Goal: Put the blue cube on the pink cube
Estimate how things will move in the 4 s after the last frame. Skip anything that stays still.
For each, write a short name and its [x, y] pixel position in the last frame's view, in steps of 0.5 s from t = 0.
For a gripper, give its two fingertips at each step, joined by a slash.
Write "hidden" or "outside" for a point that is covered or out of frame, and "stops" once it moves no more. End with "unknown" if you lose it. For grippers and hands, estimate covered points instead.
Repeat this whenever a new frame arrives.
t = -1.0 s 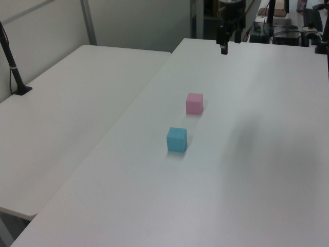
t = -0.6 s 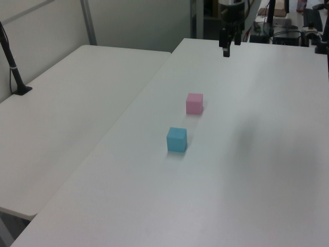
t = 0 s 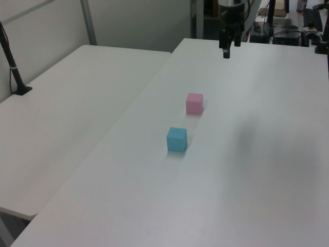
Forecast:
blue cube: [177, 139] [177, 139] [177, 139] [177, 140] [176, 112] [188, 82] [198, 78] [194, 88] [194, 90]
gripper: [237, 47]/[227, 58] [208, 83]/[200, 95] [189, 117]/[180, 132] [182, 128]/[174, 143] [174, 122]/[168, 131] [193, 70]/[189, 77] [201, 76]/[197, 83] [196, 88]/[192, 95] [196, 88]/[192, 96]

